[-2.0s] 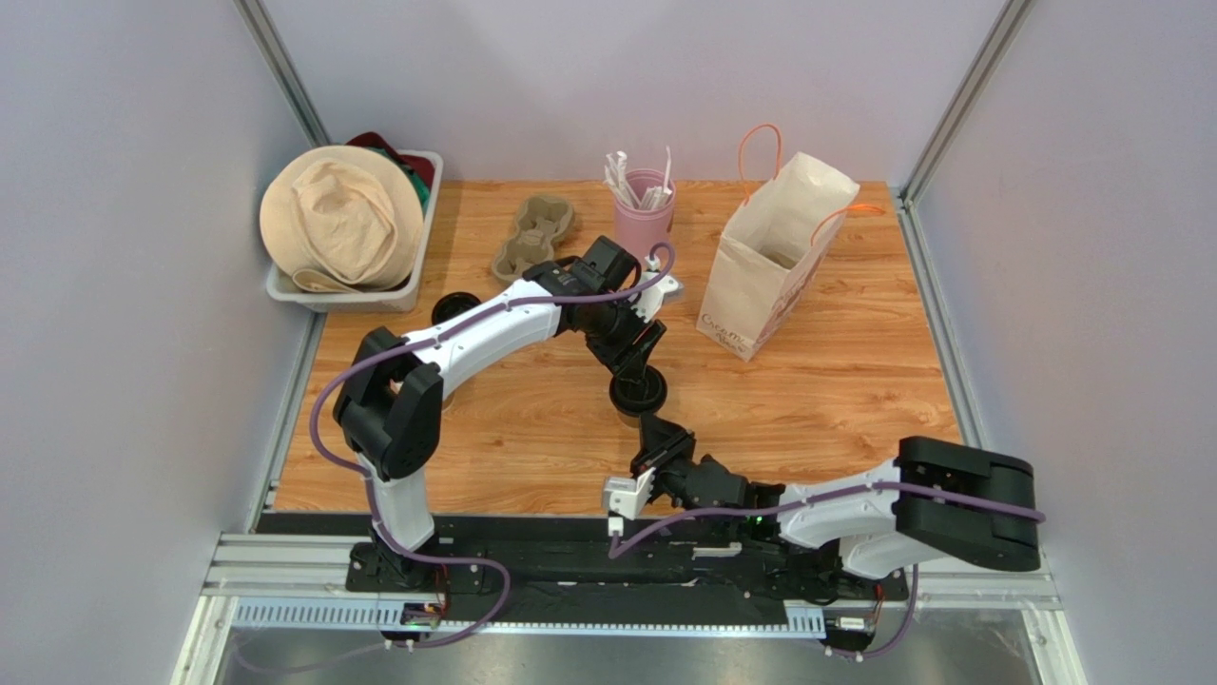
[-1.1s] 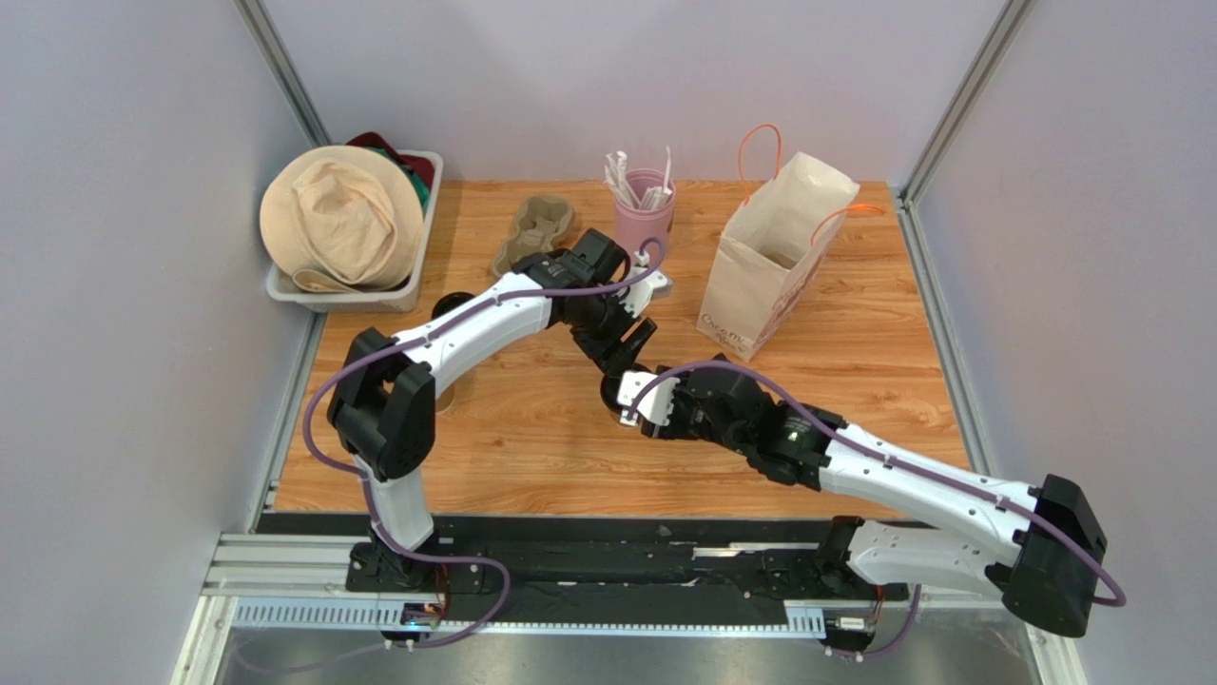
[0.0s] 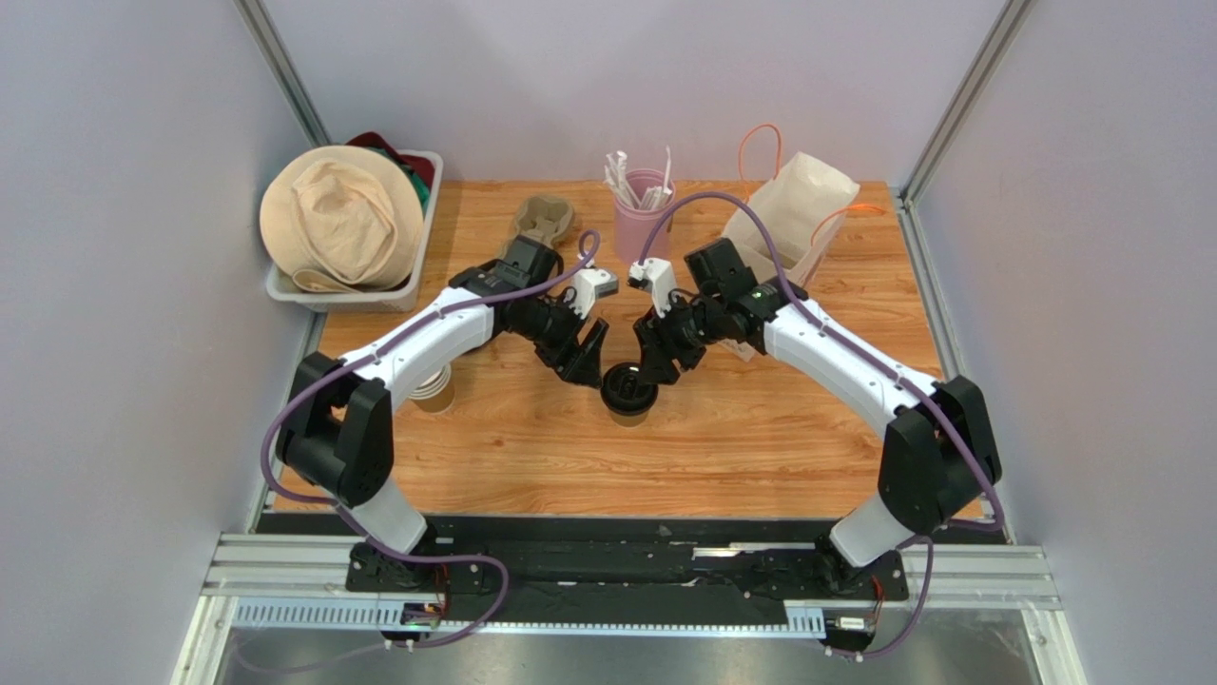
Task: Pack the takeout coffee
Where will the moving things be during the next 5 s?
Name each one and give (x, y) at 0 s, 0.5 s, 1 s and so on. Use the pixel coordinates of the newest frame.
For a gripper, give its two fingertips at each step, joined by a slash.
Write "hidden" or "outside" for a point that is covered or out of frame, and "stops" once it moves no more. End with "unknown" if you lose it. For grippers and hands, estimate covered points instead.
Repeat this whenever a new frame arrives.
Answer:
robot's left gripper: (583, 365)/(602, 386) (585, 370)/(604, 389) (587, 370)/(605, 388) (587, 372)/(605, 388) (583, 364)/(601, 380) (583, 377)/(598, 394) (587, 391)/(602, 410) (589, 388)/(606, 404) (590, 391)/(607, 403) (588, 383)/(605, 395) (589, 364)/(607, 378)

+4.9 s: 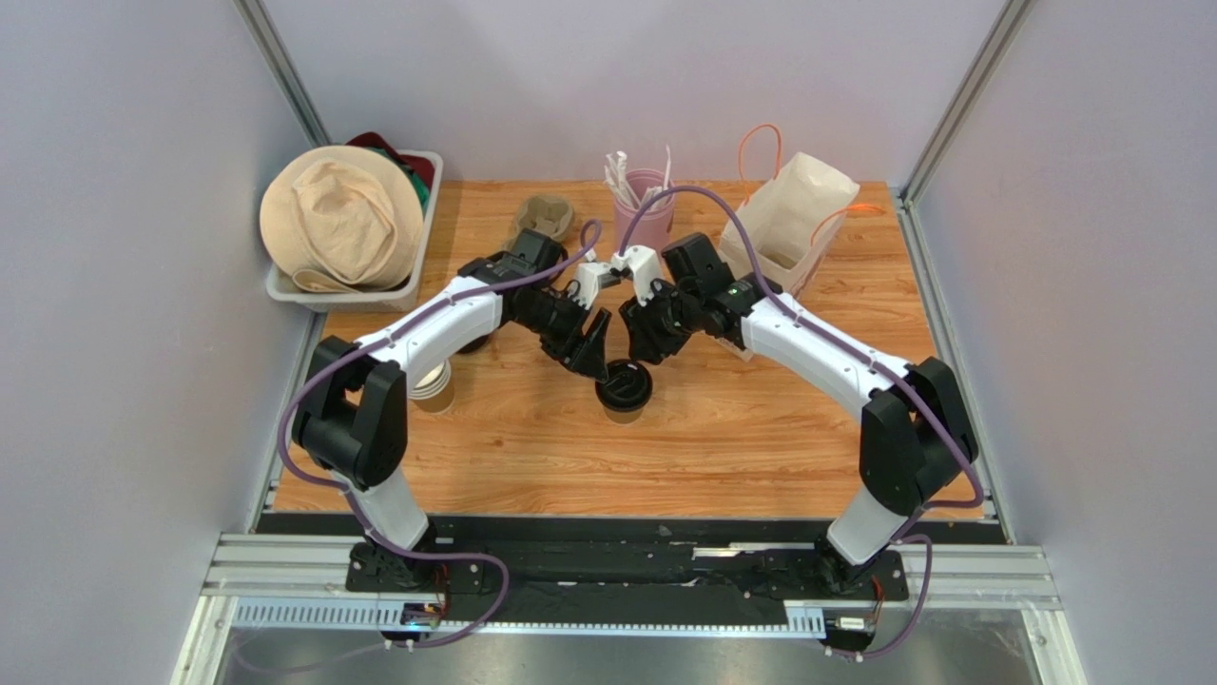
coffee cup with black lid: (624, 390) (624, 390) (624, 390) (622, 388) (620, 380) (621, 373) (639, 382) (696, 398) (757, 413) (817, 412) (836, 408)
robot's left gripper: (589, 364)/(606, 378) (569, 326)/(588, 337) (508, 281)/(534, 291) (484, 278)/(514, 289) (484, 279)/(514, 290) (484, 278)/(514, 289) (485, 281)/(515, 292) (517, 269)/(546, 283) (590, 206)/(617, 226) (603, 225)/(629, 243) (602, 231)/(628, 249)
robot's right gripper: (631, 357)/(642, 345) (637, 385)/(646, 369) (608, 398)/(621, 377) (600, 398)/(610, 382) (609, 386)/(609, 386) (612, 379)/(612, 378) (621, 385)/(621, 384) (686, 405)/(686, 404) (747, 420)/(747, 419) (808, 413)/(809, 413) (827, 410)/(827, 409)

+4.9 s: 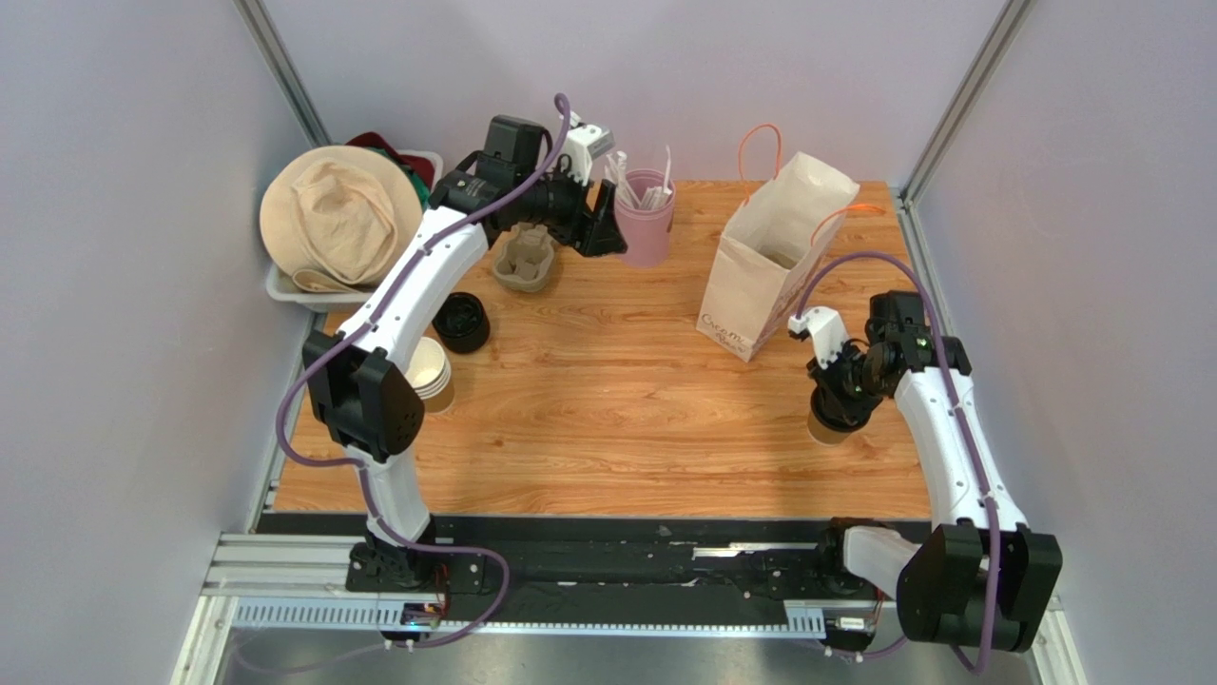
paper bag with orange handles: (774, 257) (774, 257) (774, 257) (774, 257) (774, 257) (771, 261) (733, 283) (670, 314) (643, 326) stops
robot's left gripper: (602, 230)/(628, 248) (599, 231)/(626, 250) (596, 234)/(624, 254) (532, 231)/(566, 253) (449, 257)/(493, 282) (439, 257)/(484, 280) stops
robot's right gripper: (827, 412)/(828, 411) (820, 405)/(830, 397) (832, 333)/(860, 307) (759, 268)/(783, 234) (742, 247)/(757, 228) (728, 269)/(733, 261) (705, 271)/(705, 271) (619, 331)/(619, 331) (591, 328)/(597, 309) (671, 263)/(700, 217) (833, 363)/(862, 345)

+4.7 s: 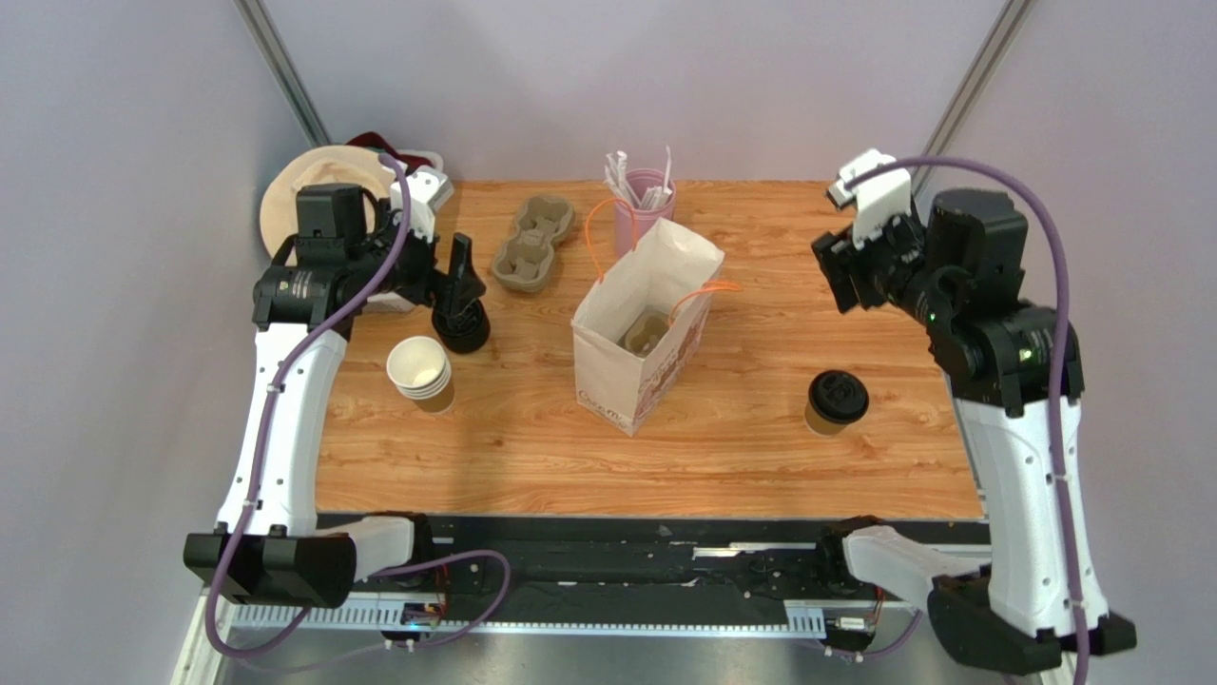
coffee cup with black lid: (835, 401) (835, 401) (835, 401) (835, 401) (836, 401) (846, 335) (759, 232) (691, 217) (667, 241) (662, 255) (658, 271)
robot's right gripper: (820, 264)/(860, 237) (818, 399)/(841, 383) (815, 398)/(829, 389) (817, 404)/(828, 396) (824, 404)/(824, 404) (834, 364)/(834, 364) (811, 210)/(812, 209) (657, 227)/(657, 227) (673, 251)/(673, 251) (664, 263)/(664, 263) (654, 274)/(654, 273)

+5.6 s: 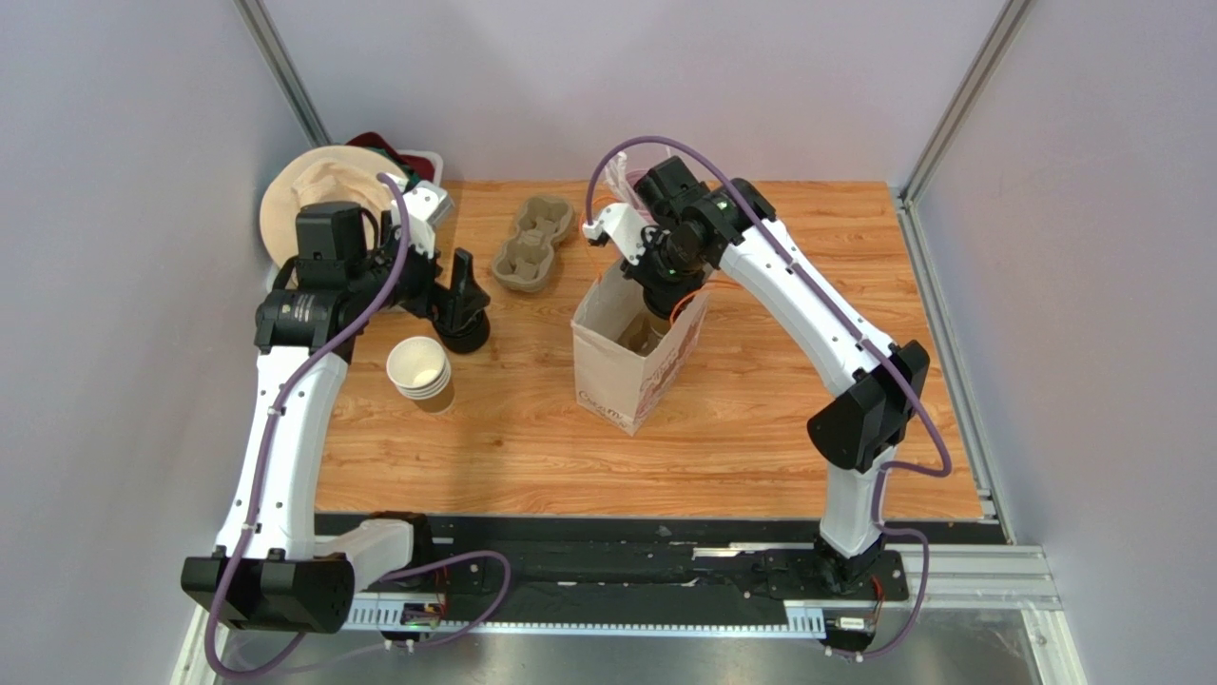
coffee cup with black lid: (666, 299) (664, 308) (658, 290) (654, 280) (652, 274) (652, 277) (654, 287) (656, 292) (655, 296) (656, 302) (656, 315)
robot's right gripper: (667, 305)/(667, 305) (664, 311)/(665, 311) (657, 295)/(657, 294) (655, 289)/(655, 288) (650, 270)/(650, 269) (647, 273)/(647, 273) (654, 296)/(655, 296) (656, 306)/(656, 306) (659, 317)/(659, 317) (658, 316)/(659, 316) (656, 313)/(669, 297)

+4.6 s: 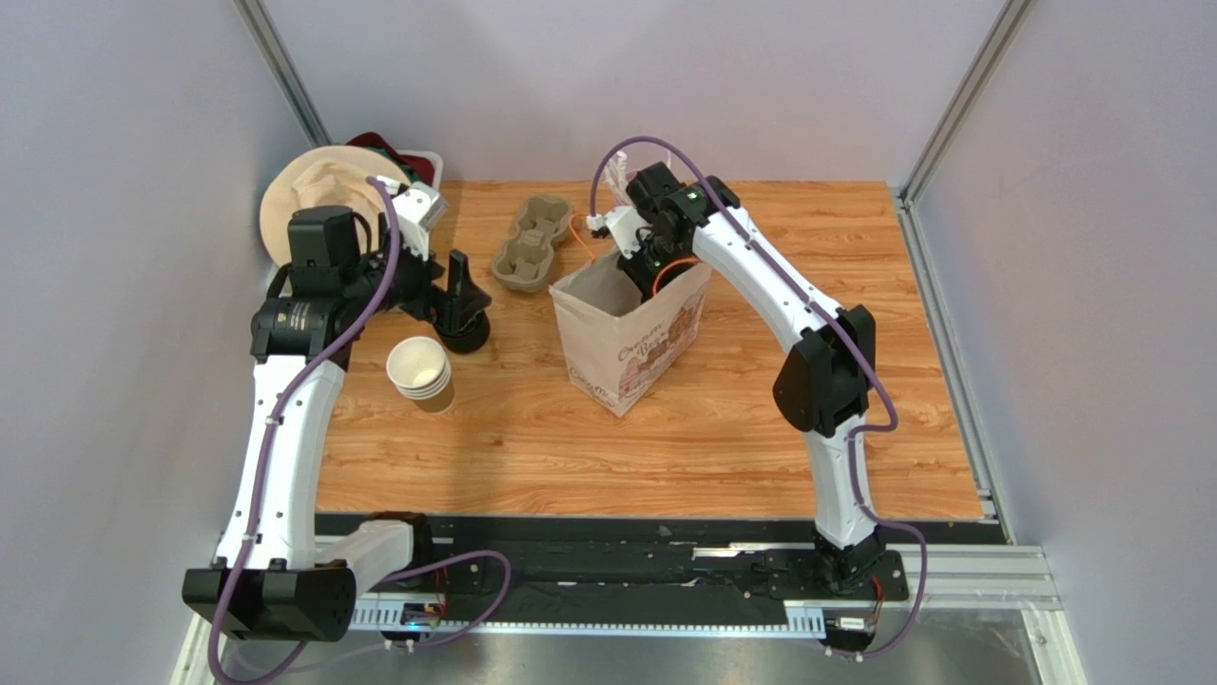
coffee cup with black lid: (656, 304) (656, 316) (656, 316) (656, 316) (656, 316) (656, 316) (671, 313) hidden (717, 331) hidden hidden
paper bag with orange handles: (631, 316) (639, 312) (639, 312) (639, 312) (639, 312) (639, 312) (651, 308) (680, 313) (708, 323) (726, 325) (726, 325)
robot's left gripper: (445, 271)/(489, 297) (449, 267)/(492, 293) (501, 216)/(540, 249) (532, 227)/(568, 259) (549, 234)/(582, 268) (555, 241)/(589, 275) (563, 247)/(596, 281) (566, 224)/(600, 258) (578, 149)/(617, 183) (586, 157)/(624, 187) (601, 126)/(637, 154)
robot's right gripper: (659, 312)/(659, 312) (655, 314)/(670, 296) (678, 261)/(705, 229) (728, 216)/(769, 185) (695, 221)/(719, 206) (694, 237)/(705, 229) (711, 252)/(711, 252) (750, 262)/(750, 262) (790, 294)/(790, 294) (791, 297)/(815, 289) (801, 292)/(834, 280)

